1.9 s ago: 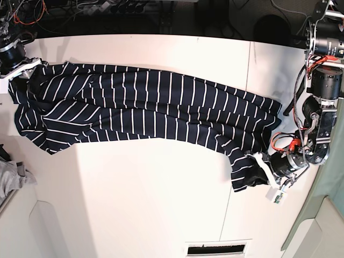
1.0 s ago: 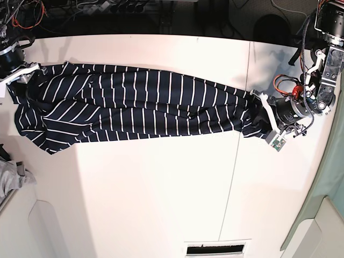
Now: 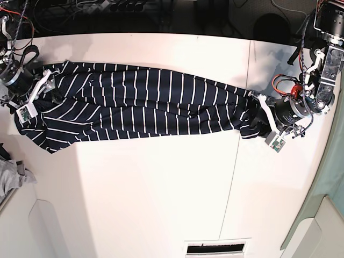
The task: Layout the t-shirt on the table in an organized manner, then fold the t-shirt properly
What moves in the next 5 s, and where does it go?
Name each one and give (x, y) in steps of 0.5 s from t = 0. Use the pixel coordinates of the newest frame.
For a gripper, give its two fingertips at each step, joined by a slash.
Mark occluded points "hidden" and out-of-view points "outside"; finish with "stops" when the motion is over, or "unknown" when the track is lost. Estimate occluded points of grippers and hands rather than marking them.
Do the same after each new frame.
navy striped t-shirt: (134, 104) (134, 103) (134, 102) (135, 100) (135, 100) (135, 100) (134, 101) (134, 100) (136, 103) (118, 104) (103, 103)
robot's left gripper: (253, 136)/(243, 129) (254, 138)/(244, 132) (260, 126)/(251, 121) (260, 126)/(251, 121) (269, 145)/(259, 141) (283, 144)/(268, 143) (273, 122)/(260, 124) (257, 115)/(253, 114) (276, 143)/(273, 142) (206, 136)/(203, 135) (136, 130)/(133, 129)
robot's right gripper: (60, 108)/(40, 118) (49, 118)/(49, 119) (35, 110)/(34, 111) (34, 101)/(31, 102) (26, 116)/(14, 117) (44, 115)/(44, 115) (58, 97)/(58, 97) stops

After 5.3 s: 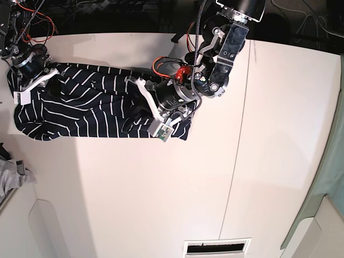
navy striped t-shirt: (101, 103) (100, 103) (99, 104) (98, 105) (100, 108) (105, 120) (119, 123) (137, 117) (138, 113) (137, 113) (141, 111)
robot's left gripper: (129, 119)/(126, 118) (93, 106)/(81, 93) (119, 124)/(106, 112) (145, 128)/(131, 118) (200, 134)/(186, 128) (185, 103)/(172, 98) (184, 103)/(172, 98) (187, 104)/(174, 99) (219, 126)/(211, 123) (149, 108)/(148, 107) (155, 88)/(154, 87)
robot's right gripper: (58, 98)/(58, 98) (50, 118)/(38, 116) (10, 116)/outside (40, 111)/(27, 104) (41, 109)/(39, 109) (38, 151)/(36, 151) (141, 128)/(136, 130) (183, 119)/(165, 132) (149, 161)/(128, 172) (103, 182)/(103, 182) (124, 149)/(124, 149)

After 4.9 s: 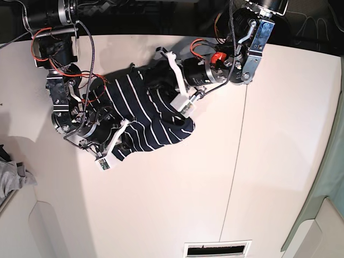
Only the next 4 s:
navy striped t-shirt: (139, 110) (150, 113) (154, 114) (150, 110) (148, 109) stops
robot's left gripper: (143, 83)/(142, 82) (170, 126)/(170, 126) (182, 152)/(181, 152) (169, 99)/(168, 98) (164, 95)/(163, 95) (160, 93)/(159, 93) (180, 59)/(179, 58) (218, 6)/(217, 5) outside
robot's right gripper: (128, 151)/(128, 151) (125, 121)/(125, 121) (122, 140)/(122, 140) (147, 143)/(147, 143) (146, 140)/(146, 140) (149, 155)/(149, 155) (132, 93)/(132, 93) (122, 20)/(121, 20) outside

